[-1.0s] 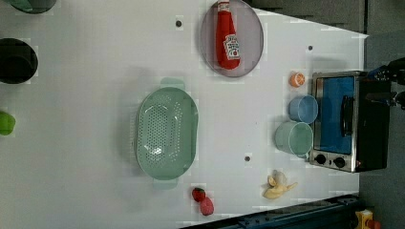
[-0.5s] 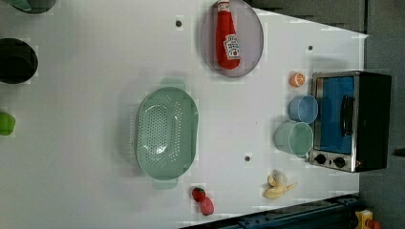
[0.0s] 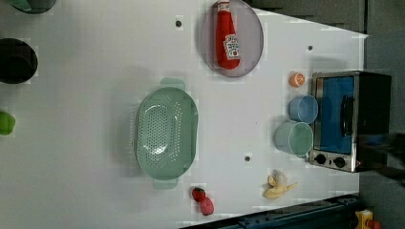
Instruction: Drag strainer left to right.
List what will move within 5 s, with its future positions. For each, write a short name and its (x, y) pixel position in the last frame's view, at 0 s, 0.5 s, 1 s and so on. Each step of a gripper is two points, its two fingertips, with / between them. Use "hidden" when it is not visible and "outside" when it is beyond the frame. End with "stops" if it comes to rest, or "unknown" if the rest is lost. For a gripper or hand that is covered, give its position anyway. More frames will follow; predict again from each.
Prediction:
green oval strainer: (166, 133) (166, 133) (166, 133) (170, 134) (174, 134) (179, 134) (186, 137) (207, 132) (232, 130) (251, 128) (262, 128)
black robot gripper: (359, 142)/(370, 168) (248, 143)/(270, 170) (187, 134)/(202, 165) (178, 127)/(187, 159) (180, 123)/(186, 153) (182, 118)/(185, 148) (189, 122)/(192, 151) (215, 115)/(216, 143) (236, 115)/(237, 142) (253, 114)/(255, 141) (264, 114)/(266, 139)

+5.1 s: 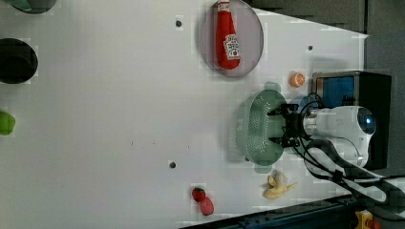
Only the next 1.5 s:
black robot gripper: (267, 114)/(268, 139) (304, 113)/(307, 142) (340, 112)/(346, 144) (361, 112)/(368, 146)

